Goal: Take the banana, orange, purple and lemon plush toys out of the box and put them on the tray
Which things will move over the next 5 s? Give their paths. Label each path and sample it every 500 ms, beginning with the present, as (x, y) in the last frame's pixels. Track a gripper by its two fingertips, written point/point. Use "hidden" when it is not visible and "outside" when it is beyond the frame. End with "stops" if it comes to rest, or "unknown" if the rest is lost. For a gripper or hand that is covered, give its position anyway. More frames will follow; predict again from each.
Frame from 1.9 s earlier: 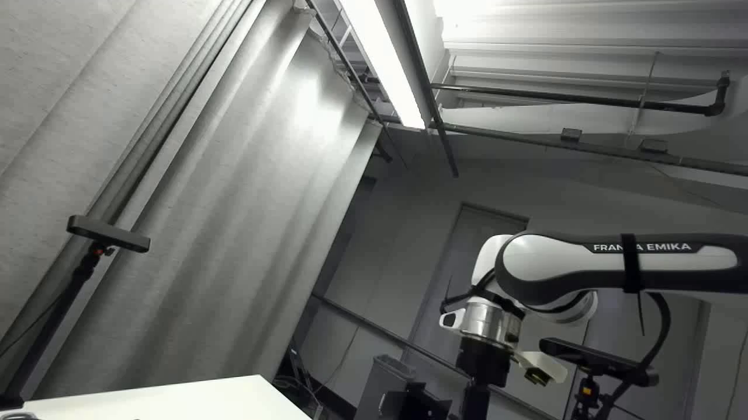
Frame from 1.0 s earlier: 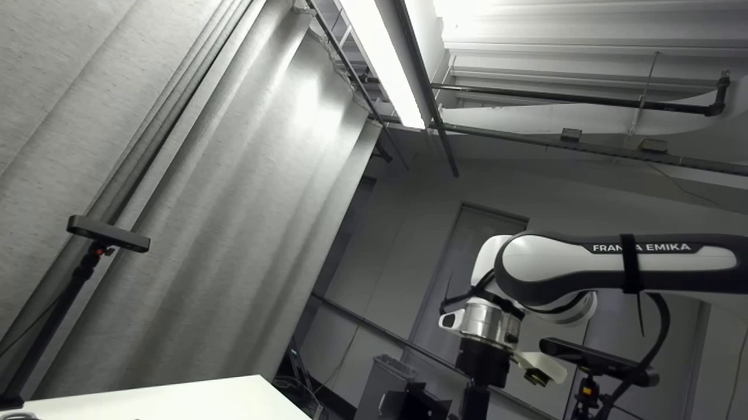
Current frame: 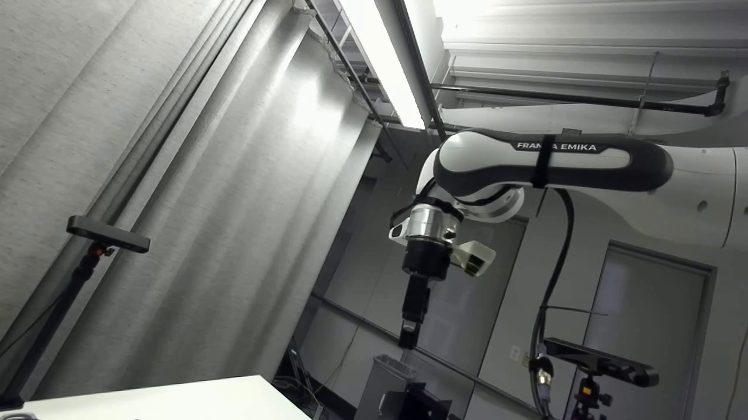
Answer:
gripper: (412, 344)/(407, 348) (409, 348)/(404, 352) (367, 393)/(357, 403) outside outside outside outside outside outside outside outside

